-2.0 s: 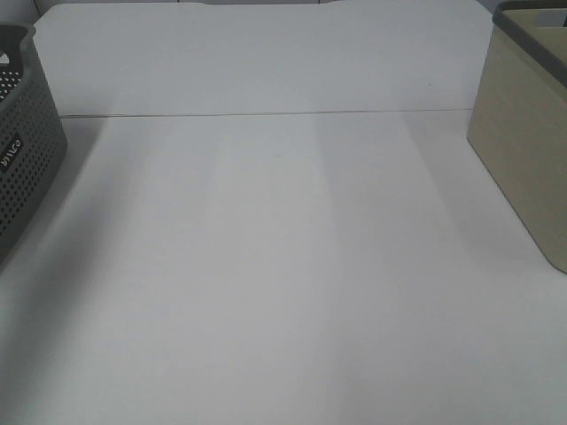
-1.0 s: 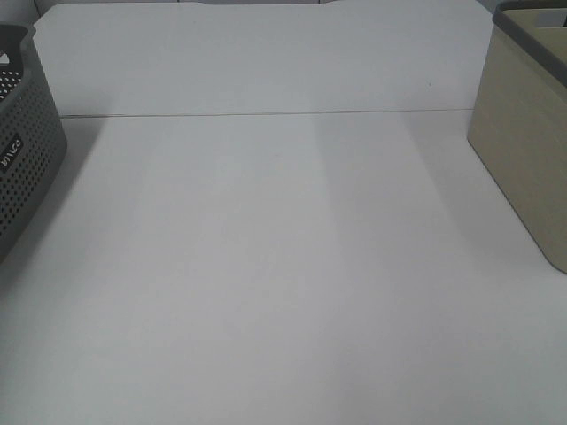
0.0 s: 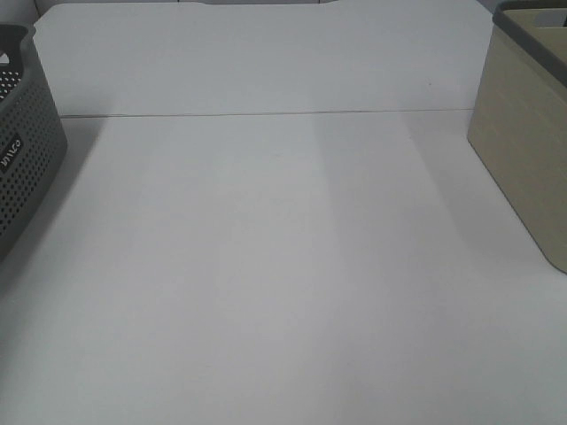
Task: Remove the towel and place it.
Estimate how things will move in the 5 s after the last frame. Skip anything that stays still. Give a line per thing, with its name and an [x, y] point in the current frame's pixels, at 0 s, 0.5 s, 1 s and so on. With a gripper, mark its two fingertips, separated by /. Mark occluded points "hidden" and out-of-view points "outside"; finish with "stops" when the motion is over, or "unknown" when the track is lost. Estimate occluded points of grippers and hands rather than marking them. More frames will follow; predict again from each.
blue towel: hidden hidden hidden hidden hidden hidden hidden hidden [55, 58] [65, 68] [85, 74]

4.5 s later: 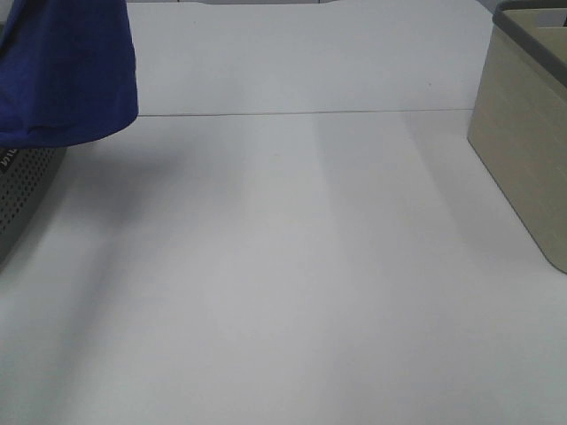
blue towel: [66, 69] [87, 74] [109, 78] [135, 80] [155, 84] [163, 89] [168, 91] [180, 87] [197, 83] [201, 83] [205, 81]
right gripper: outside outside outside outside outside outside [387, 131]/[435, 108] [330, 130]/[355, 110] [317, 121]/[338, 100] [274, 136]/[296, 112] [272, 130]/[284, 118]

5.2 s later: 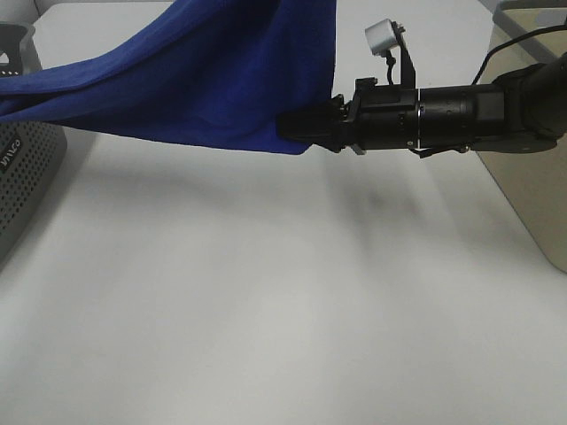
blue towel: [207, 80] [212, 90] [257, 131] [325, 114] [392, 96] [290, 94] [282, 90] [308, 97] [305, 93] [283, 56] [281, 52]
right gripper: [276, 126]/[282, 120] [302, 126]/[306, 120] [346, 120]/[346, 113] [429, 55]/[429, 49] outside outside outside outside outside outside outside

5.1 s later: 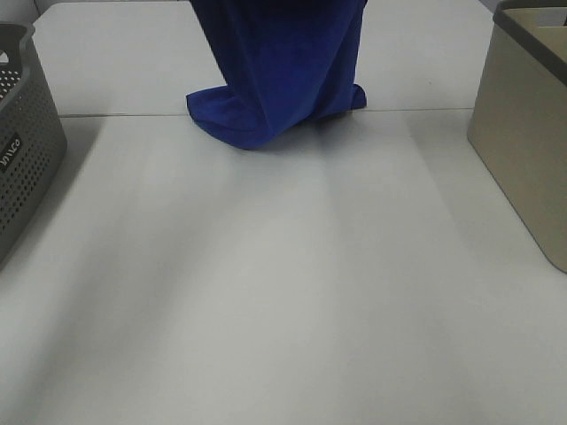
blue towel: [283, 55] [287, 62] [280, 88] [285, 143] [294, 211] [296, 270] [305, 300] [311, 309] [312, 313] stops
left gripper: outside outside [118, 74]/[124, 71] [110, 151]/[117, 147] [100, 276]/[107, 271] [90, 388]/[99, 384] outside outside outside outside outside
right gripper: outside outside [444, 58]/[449, 64] [456, 138]/[462, 143] [477, 253]/[483, 259] [501, 350]/[509, 357] outside outside outside outside outside

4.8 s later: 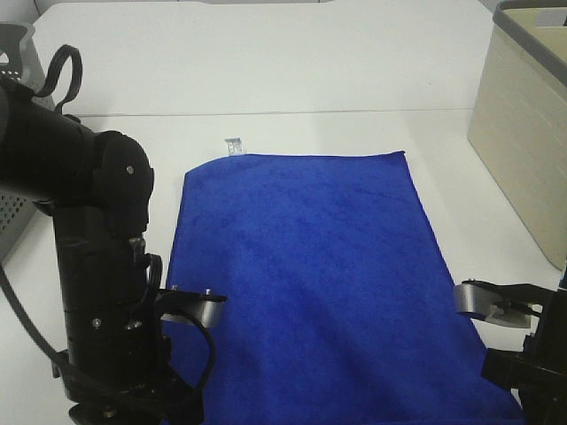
blue towel: [315, 313] [315, 313] [315, 313] [315, 313] [324, 315] stops
left gripper: outside outside outside outside outside outside outside [129, 304]/[181, 317] [116, 237]/[166, 241] [111, 170]/[158, 165] [135, 171]/[176, 166]
right gripper: outside outside outside outside outside outside outside [407, 222]/[461, 239] [405, 166]/[451, 186] [405, 113]/[444, 134] [411, 121]/[452, 134]

